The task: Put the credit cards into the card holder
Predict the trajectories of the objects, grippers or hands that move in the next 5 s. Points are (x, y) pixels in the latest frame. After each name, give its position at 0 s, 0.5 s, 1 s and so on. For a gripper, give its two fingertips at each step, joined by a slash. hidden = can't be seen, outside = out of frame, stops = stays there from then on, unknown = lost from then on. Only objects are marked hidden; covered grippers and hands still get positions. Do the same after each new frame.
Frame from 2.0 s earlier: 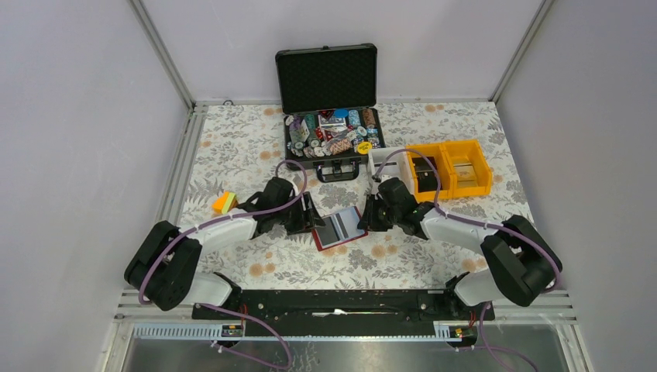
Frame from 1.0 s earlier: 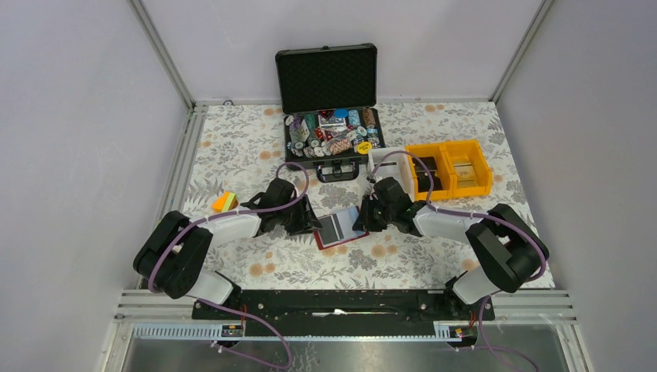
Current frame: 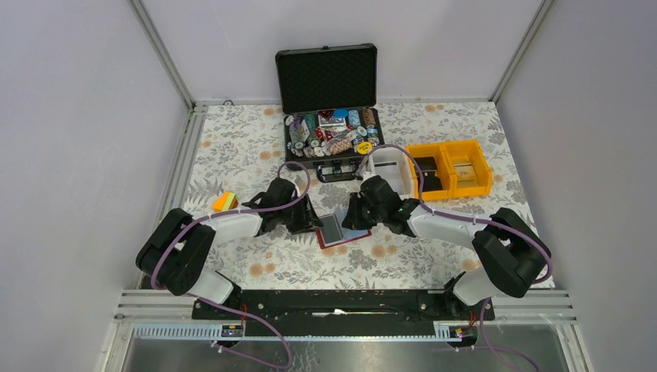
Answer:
robot's left gripper: (315, 229)/(323, 226) (316, 229)/(323, 226) (303, 226)/(312, 222) (283, 216)/(302, 208) (239, 179)/(269, 173) (235, 184)/(265, 180) stops
robot's right gripper: (343, 224)/(344, 224) (339, 224)/(340, 224) (324, 230)/(331, 228) (327, 218)/(343, 213) (381, 168)/(400, 175) (393, 165)/(403, 177) (386, 163)/(394, 174) (383, 166)/(390, 177) (384, 167)/(389, 175) (386, 168)/(390, 174) (386, 162)/(390, 168)

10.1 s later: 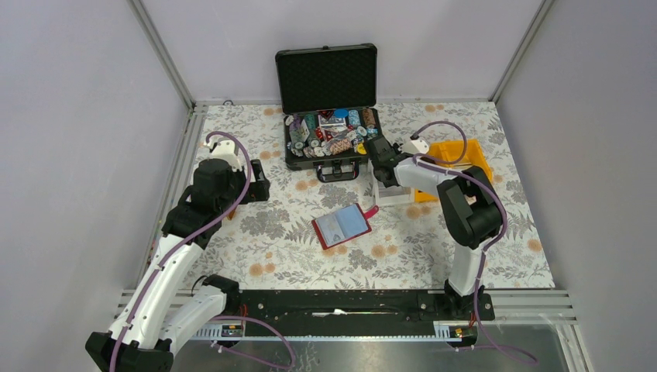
silver card with black stripe: hidden hidden hidden hidden hidden hidden (371, 190) (349, 215) (346, 219) stops
robot's left gripper: (236, 184)/(268, 182) (236, 184)/(268, 182) (236, 185)/(268, 183) (236, 186)/(268, 184) (235, 186)/(267, 184) (259, 199)/(285, 192) (294, 222)/(313, 212) (303, 229)/(318, 220) stops
robot's right gripper: (392, 163)/(394, 165) (392, 158)/(393, 159) (390, 157)/(391, 158) (393, 165)/(393, 165) (402, 160)/(402, 160) (418, 159)/(418, 159) (369, 187)/(369, 187) (351, 211)/(351, 211) stops

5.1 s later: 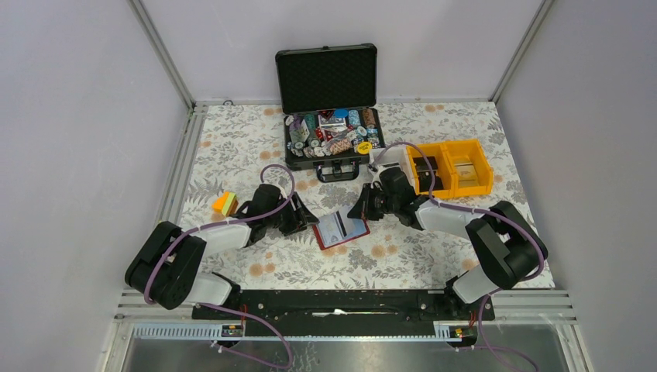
silver card with black stripe: (344, 223) (343, 225) (342, 226) (340, 227) (338, 229) (336, 231) (334, 232) (332, 233) (331, 235) (328, 236) (324, 236)
robot's right gripper: (348, 215)/(348, 215) (348, 217)/(348, 217) (346, 219)/(346, 219) (345, 220)/(345, 220) (344, 223)/(344, 223) (343, 224)/(343, 224) (339, 227)/(339, 227) (336, 230)/(338, 231) (342, 232)/(347, 233) (338, 239)/(341, 240) (330, 240)/(332, 241)

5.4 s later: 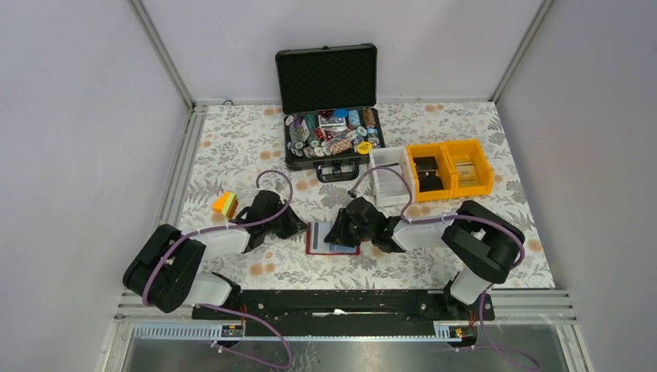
robot's left gripper: (307, 228)/(308, 227) (288, 228)/(307, 220) (243, 174)/(271, 165) (215, 170)/(247, 161) (213, 173)/(245, 165) stops
robot's right gripper: (325, 239)/(330, 240) (335, 212)/(356, 212) (417, 148)/(442, 161) (462, 144)/(476, 163) (465, 154)/(477, 173) (464, 158)/(475, 178) (462, 165)/(471, 182) (464, 166)/(471, 179) (470, 159)/(477, 172) stops

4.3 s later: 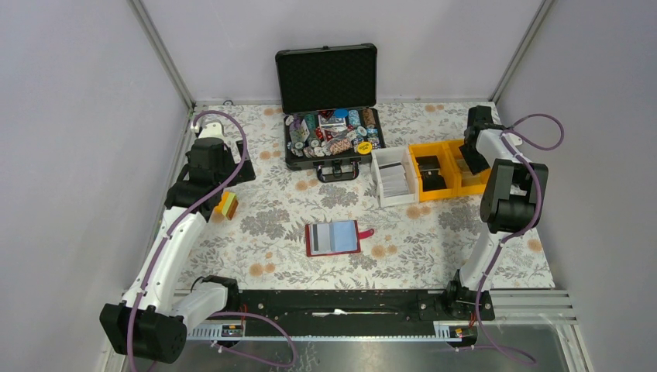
robot's right gripper: (470, 160)/(477, 172) (469, 162)/(476, 174) (467, 166)/(473, 175) (468, 171)/(471, 178) (471, 164)/(472, 168) (470, 165)/(471, 170) (468, 163)/(469, 168) (466, 161)/(466, 163) (472, 161)/(472, 161) (487, 160)/(487, 160) (476, 156)/(476, 156)

